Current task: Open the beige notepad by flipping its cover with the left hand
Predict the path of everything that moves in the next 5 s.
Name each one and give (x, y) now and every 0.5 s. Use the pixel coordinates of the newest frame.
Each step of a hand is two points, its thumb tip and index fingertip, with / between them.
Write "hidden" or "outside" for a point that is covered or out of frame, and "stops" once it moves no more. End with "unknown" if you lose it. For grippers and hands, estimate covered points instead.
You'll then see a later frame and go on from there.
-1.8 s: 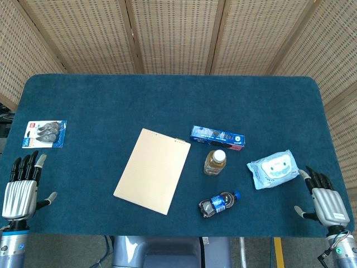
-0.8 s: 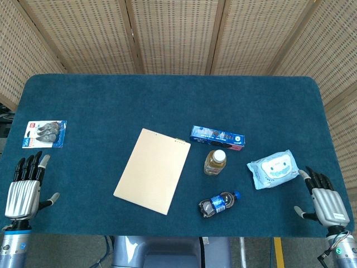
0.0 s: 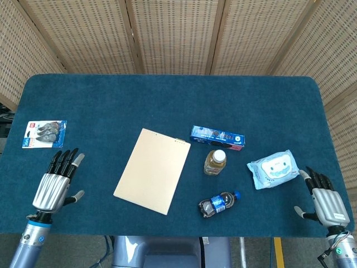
left robot hand: (83, 192)/(83, 155) (105, 199)/(114, 164) (118, 204)/(132, 172) (128, 205)/(144, 174) (135, 206)/(151, 178) (139, 207)/(155, 182) (139, 207)/(154, 183) (139, 207)/(155, 184) (141, 205)/(155, 184) (142, 203)/(155, 183) (143, 201)/(156, 182)

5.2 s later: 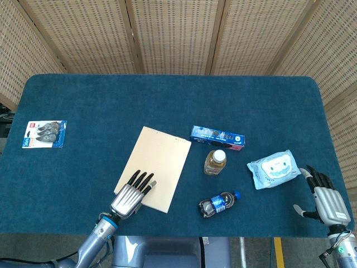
beige notepad: (154, 169) (155, 165) (156, 161) (157, 158) (158, 156) (158, 155) (157, 155) (157, 154) (157, 154) (156, 154) (154, 158)
left robot hand: (143, 200)/(156, 182) (144, 195)/(156, 179) (145, 190)/(155, 176) (145, 185)/(154, 172) (145, 181)/(154, 168) (145, 177)/(153, 163) (144, 173)/(152, 160) (143, 168)/(151, 157) (141, 164)/(147, 155) (140, 161)/(146, 152) (140, 167)/(147, 160)

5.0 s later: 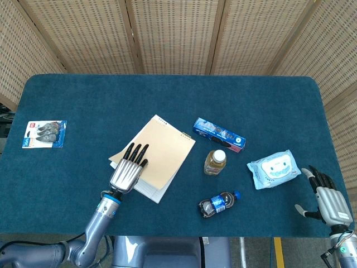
beige notepad: (154, 158) (147, 167) (140, 174) (134, 180) (127, 189) (117, 200) (112, 205) (111, 204) (112, 200) (114, 196) (120, 189)
left robot hand: (140, 167)/(147, 160) (133, 177)/(140, 170) (126, 185)/(133, 178) (119, 193)/(126, 186) (112, 203)/(119, 197) (99, 214)/(107, 208) (95, 218)/(101, 212) (97, 196)/(103, 190) (111, 166)/(117, 159) (125, 149)/(131, 142) (136, 136)/(141, 130)

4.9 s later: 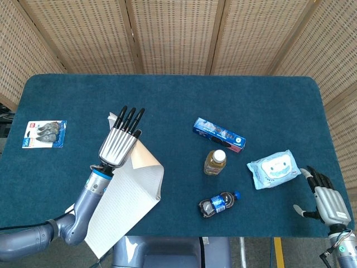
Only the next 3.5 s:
beige notepad: (118, 190) (126, 184) (134, 179) (140, 176) (143, 174) stops
left robot hand: (134, 138)/(139, 131) (143, 130)/(149, 123) (148, 122)/(154, 112) (146, 120)/(152, 103) (143, 125)/(151, 104) (137, 135)/(147, 108) (120, 158)/(130, 126) (96, 187)/(100, 151)

